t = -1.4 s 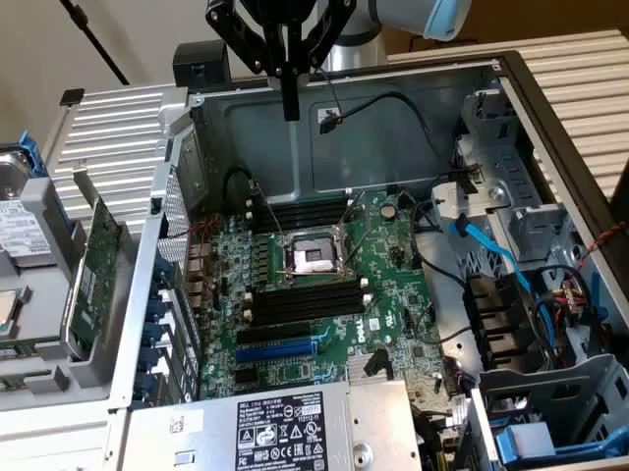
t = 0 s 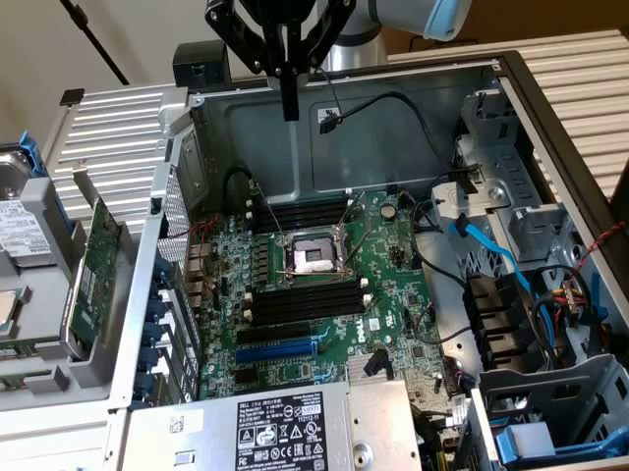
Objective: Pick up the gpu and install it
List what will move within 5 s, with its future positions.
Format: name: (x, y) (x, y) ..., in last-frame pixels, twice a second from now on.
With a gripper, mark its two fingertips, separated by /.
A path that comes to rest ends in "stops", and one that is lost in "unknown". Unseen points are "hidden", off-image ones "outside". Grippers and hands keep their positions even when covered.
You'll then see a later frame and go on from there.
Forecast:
black two-finger gripper: (287, 120)/(295, 120) (269, 124)/(277, 124) (251, 128)/(259, 127) (233, 132)/(241, 131) (214, 136)/(222, 135) (193, 140)/(202, 139) (171, 144)/(180, 143) (147, 149)/(156, 148) (123, 154)/(131, 153) (98, 159)/(107, 158) (73, 165)/(82, 164)

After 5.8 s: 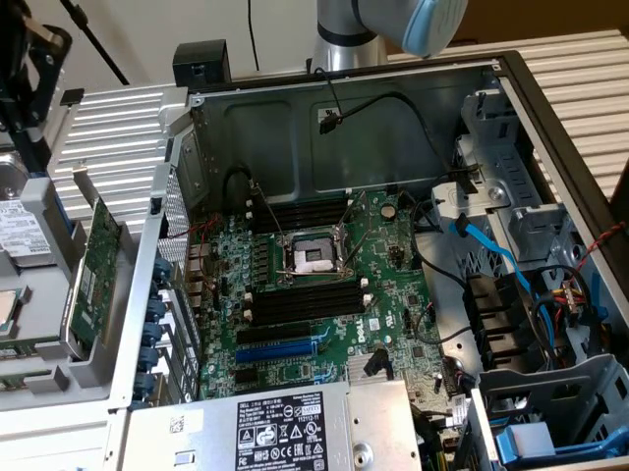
black two-finger gripper: (32, 172)/(41, 171) outside outside outside outside outside outside outside outside outside (6, 202)/(16, 200)

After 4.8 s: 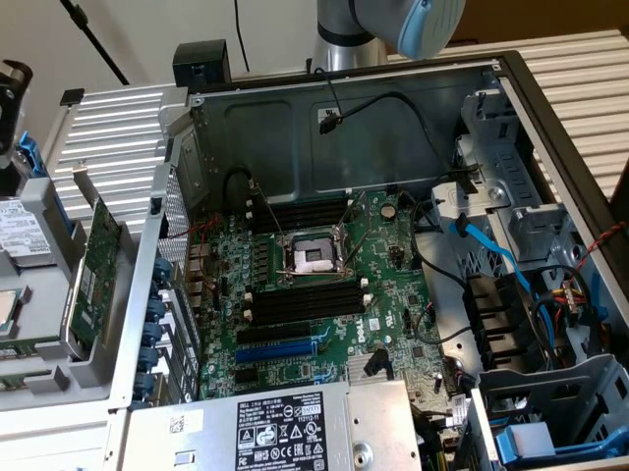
black two-finger gripper: (1, 196)/(11, 194) (14, 210)/(23, 208) (22, 221)/(33, 219) (24, 228)/(40, 226) (26, 235)/(46, 233) (28, 242)/(53, 240) (33, 254)/(57, 251) (36, 264)/(59, 261) (39, 270)/(61, 267) (41, 276)/(64, 273) (40, 283)/(70, 279)

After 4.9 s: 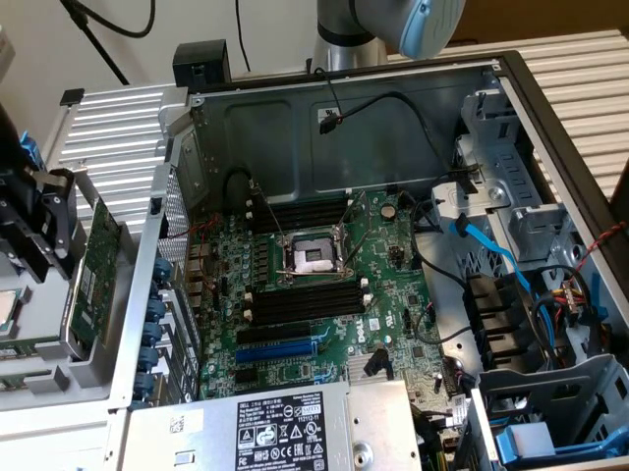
black two-finger gripper: (39, 282)/(70, 278) (44, 287)/(73, 283) (47, 292)/(76, 288) (48, 297)/(76, 292) (50, 299)/(78, 294) (53, 300)/(80, 295) (55, 302)/(82, 296) (58, 303)/(84, 297) (60, 305)/(86, 299) stops

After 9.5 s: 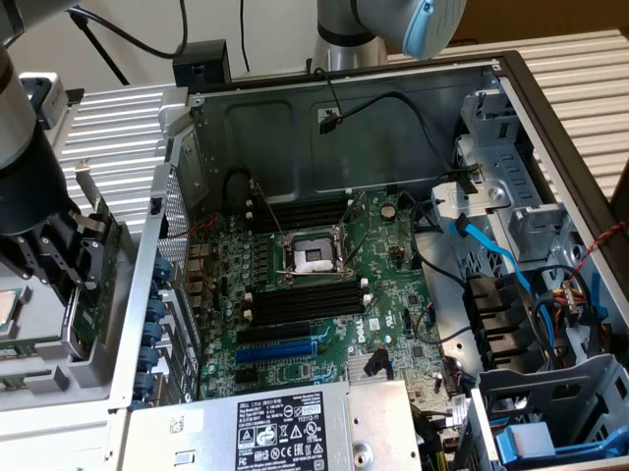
green graphics card: (93, 276) (94, 275) (94, 275) (94, 275) (94, 274) (94, 271) (93, 268) (92, 265) (91, 262) (88, 254) (84, 255)
black two-finger gripper: (68, 306)/(91, 305) (70, 306)/(90, 305) (72, 307)/(89, 305) (74, 307)/(88, 305) (75, 306)/(86, 304) (74, 302)/(85, 300) (73, 298)/(84, 296) (71, 289)/(82, 287) (69, 287)/(80, 285) (65, 281)/(76, 279) (62, 274)/(74, 272)

